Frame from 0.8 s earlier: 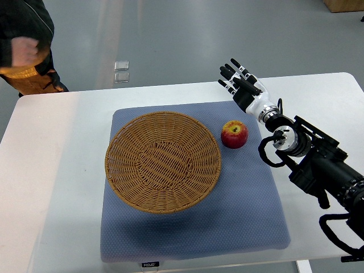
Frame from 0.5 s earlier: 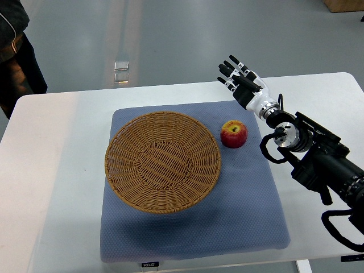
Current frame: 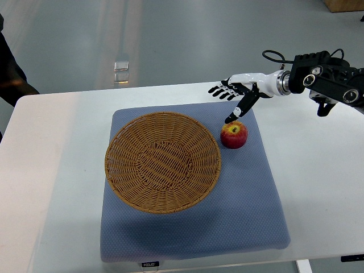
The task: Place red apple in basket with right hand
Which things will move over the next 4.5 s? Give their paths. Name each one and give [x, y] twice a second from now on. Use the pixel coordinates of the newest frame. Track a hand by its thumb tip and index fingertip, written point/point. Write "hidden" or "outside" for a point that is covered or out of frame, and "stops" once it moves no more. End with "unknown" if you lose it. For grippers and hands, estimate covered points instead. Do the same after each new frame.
red apple: [234, 134] [234, 134] [234, 134] [235, 125] [205, 113] [163, 112] [151, 143] [147, 156] [150, 158] [153, 160]
black and white robot hand: [226, 121]/[209, 92] [240, 135]/[218, 109] [243, 143]/[221, 117] [243, 134]/[224, 111] [216, 123]/[196, 101] [175, 123]/[152, 99] [163, 152]/[139, 129] [161, 149]/[139, 124] [167, 126]/[148, 94] [172, 102]/[157, 65]

